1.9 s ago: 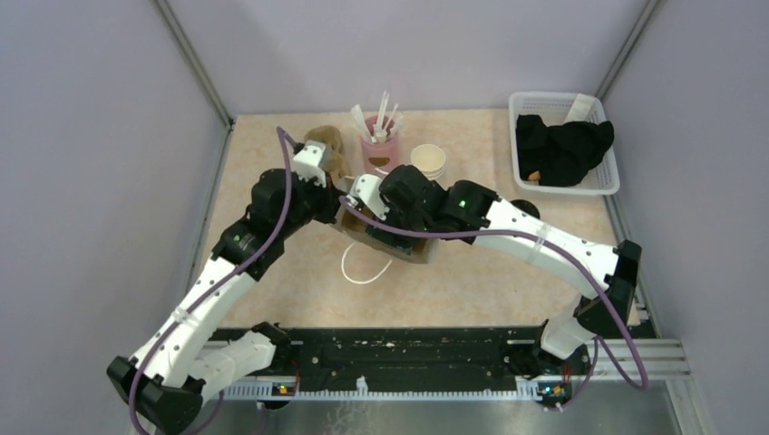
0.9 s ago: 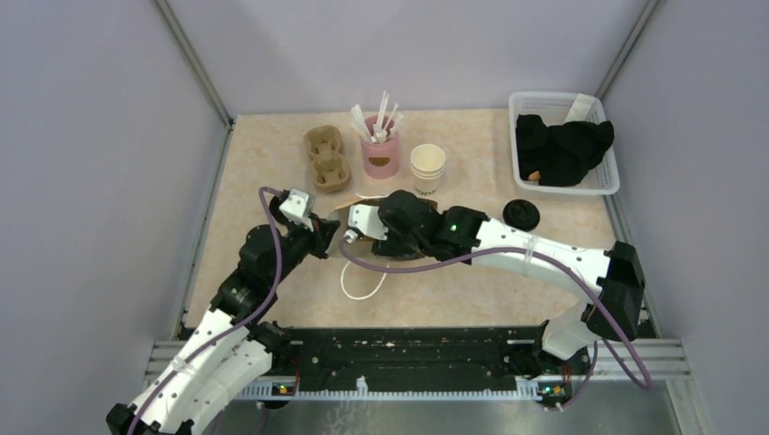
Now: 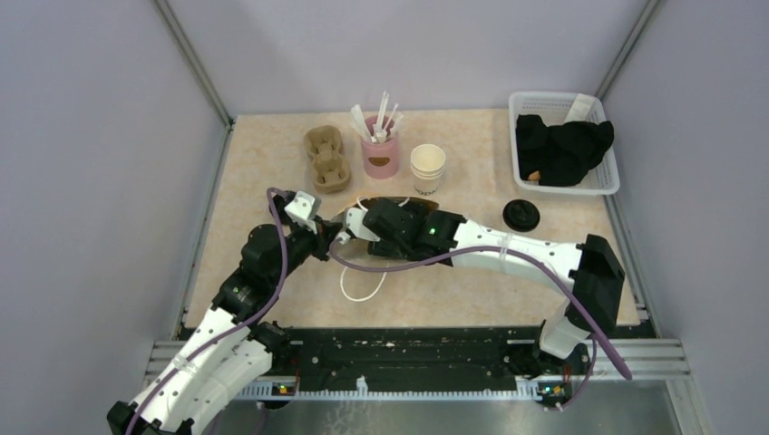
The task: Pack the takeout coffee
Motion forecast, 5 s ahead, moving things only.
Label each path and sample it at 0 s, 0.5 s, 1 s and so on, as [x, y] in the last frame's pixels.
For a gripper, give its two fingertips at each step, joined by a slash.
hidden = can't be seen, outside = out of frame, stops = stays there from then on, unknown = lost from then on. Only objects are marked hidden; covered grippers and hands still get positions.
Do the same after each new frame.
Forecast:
robot's left gripper: [341, 223]/[341, 223] [341, 224]/[341, 224] [341, 224]/[341, 224] [342, 225]/[342, 225] [345, 227]/[345, 227] [346, 233]/[346, 233] [319, 223]/[338, 224] [291, 201]/[316, 203] [291, 203]/[317, 203] [297, 213]/[323, 212] [321, 218]/[350, 217]
robot's right gripper: [402, 236]/[407, 211] [406, 234]/[413, 209] [409, 232]/[417, 208] [404, 229]/[411, 204] [401, 237]/[408, 212] [403, 262]/[406, 237] [390, 266]/[392, 242] [388, 269]/[390, 244] [392, 264]/[396, 238] [384, 249]/[395, 212] [393, 211]/[429, 186]

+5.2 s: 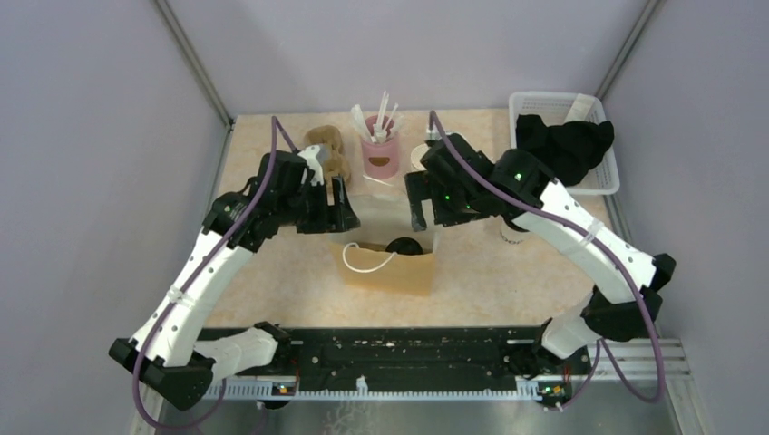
brown paper bag: [386, 245] [399, 244] [396, 226] [396, 226] [397, 227] [399, 231] [396, 218] stops
coffee cup with black lid: [404, 252] [406, 244] [401, 224] [404, 225] [401, 226] [392, 231] [383, 218] [382, 211] stops
robot's left gripper: [331, 223]/[359, 222] [354, 242]/[374, 240] [356, 233]/[377, 236] [351, 176]/[384, 178] [372, 185]/[375, 185] [379, 225]/[380, 225] [378, 218]/[394, 218] [317, 155]/[349, 147] [338, 165]/[358, 162] [340, 170]/[359, 168] [339, 172]/[360, 169]
robot's right gripper: [414, 222]/[455, 215] [393, 187]/[423, 197] [380, 133]/[412, 140] [436, 186]/[470, 199] [441, 202]/[441, 202] [425, 178]/[425, 178] [400, 152]/[406, 153] [436, 156]/[472, 157] [501, 209]/[540, 212] [508, 204]/[543, 208] [510, 206]/[541, 209]

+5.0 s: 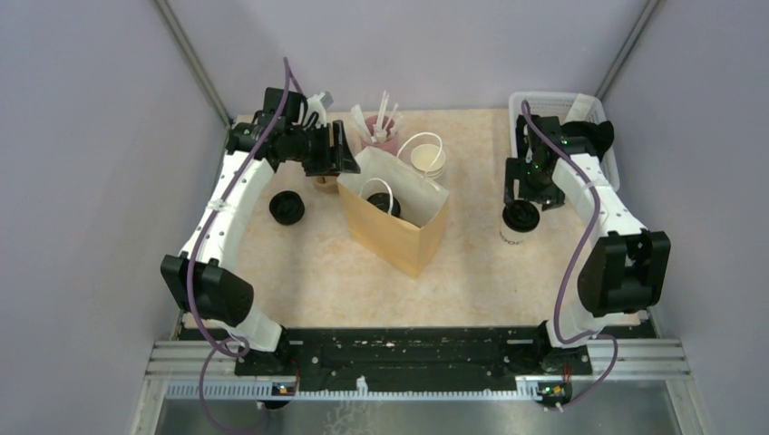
brown paper bag: [394, 213] [394, 213] [394, 213] [394, 213] [394, 213] [392, 215] [389, 224] [389, 222] [386, 214] [383, 224] [384, 236]
coffee cup with black lid: [519, 221] [519, 221] [520, 222] [522, 208] [477, 165] [415, 127] [414, 145] [412, 153] [395, 202] hidden hidden
robot's left gripper: [339, 172]/[360, 169] [339, 172]/[360, 169] [340, 174]/[360, 171] [342, 170]/[361, 168] [350, 164]/[362, 163] [356, 166]/[356, 166] [342, 185]/[352, 182] [349, 182]/[351, 182] [349, 170]/[349, 170] [346, 182]/[346, 182] [343, 191]/[343, 191]
robot's right gripper: [510, 206]/[541, 209] [507, 210]/[538, 212] [509, 213]/[537, 215] [512, 212]/[538, 213] [503, 131]/[528, 133] [420, 138]/[443, 131] [421, 145]/[444, 138] [424, 147]/[447, 138] [399, 203]/[421, 180] [382, 240]/[399, 212] [388, 259]/[400, 231]

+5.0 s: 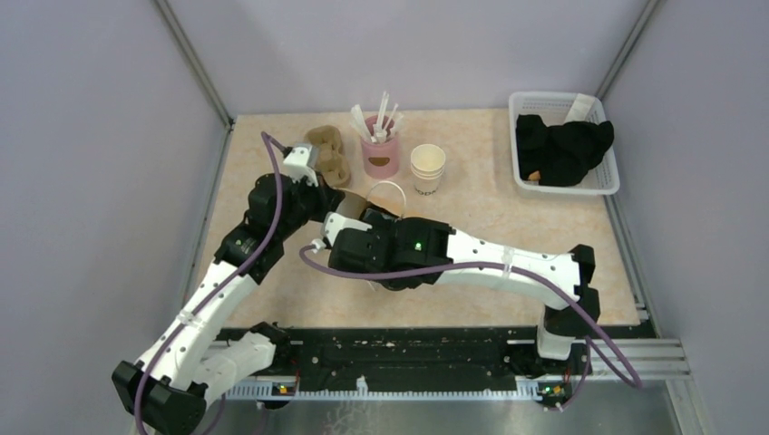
robot's left gripper: [343, 192]/[343, 192] [339, 202]/[339, 202] [337, 208]/[337, 208] stops
robot's right gripper: [389, 259]/[401, 231] [399, 266]/[405, 239] [401, 258]/[409, 231] [406, 252]/[414, 226] [410, 250]/[419, 226] [411, 245]/[420, 220] [415, 241]/[424, 217] [417, 239]/[425, 215] [416, 237]/[425, 213] [415, 232]/[425, 209] [409, 241]/[419, 217]

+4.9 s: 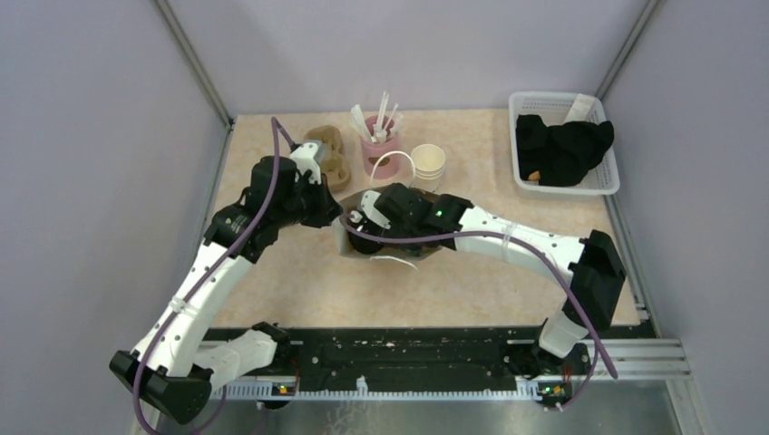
brown paper bag: [389, 224] [387, 229] [391, 228] [388, 235] [385, 248] stops
coffee cup with black lid: [367, 238] [369, 245] [370, 238] [371, 240] [371, 253] stops
robot's left gripper: [341, 208]/[341, 208] [341, 213]/[341, 213] [344, 202]/[344, 202] [343, 200]/[343, 200] [343, 206]/[343, 206] [335, 206]/[350, 205] [313, 186]/[341, 186] [301, 187]/[332, 183] stops
robot's right gripper: [410, 238]/[419, 214] [409, 251]/[419, 227] [406, 246]/[416, 224] [401, 242]/[414, 218] [396, 247]/[416, 218] [384, 220]/[410, 198] [386, 118]/[414, 110] [391, 114]/[400, 113] [389, 125]/[395, 123] [388, 135]/[395, 132] [391, 125]/[391, 125]

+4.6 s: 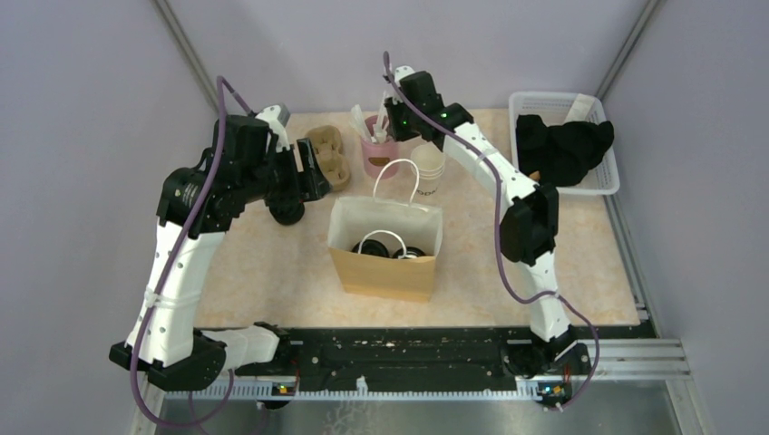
white wrapped straw: [382, 121] [385, 121] [417, 129] [414, 179] [395, 219] [391, 227] [396, 240] [406, 240] [416, 239] stops
white wrapped straw: [389, 127] [389, 127] [389, 127] [389, 127] [389, 127] [389, 127] [389, 127] hidden [389, 127] [389, 127] [391, 112]
robot's right gripper: [389, 133]/[392, 132] [393, 124]/[393, 124] [452, 115]/[452, 115] [434, 184]/[434, 184] [408, 201]/[408, 201] [390, 208]/[390, 208] [375, 213]/[387, 203] [415, 114]/[440, 107] [396, 121]/[410, 119] [396, 118]/[402, 117] [400, 98]/[400, 98]

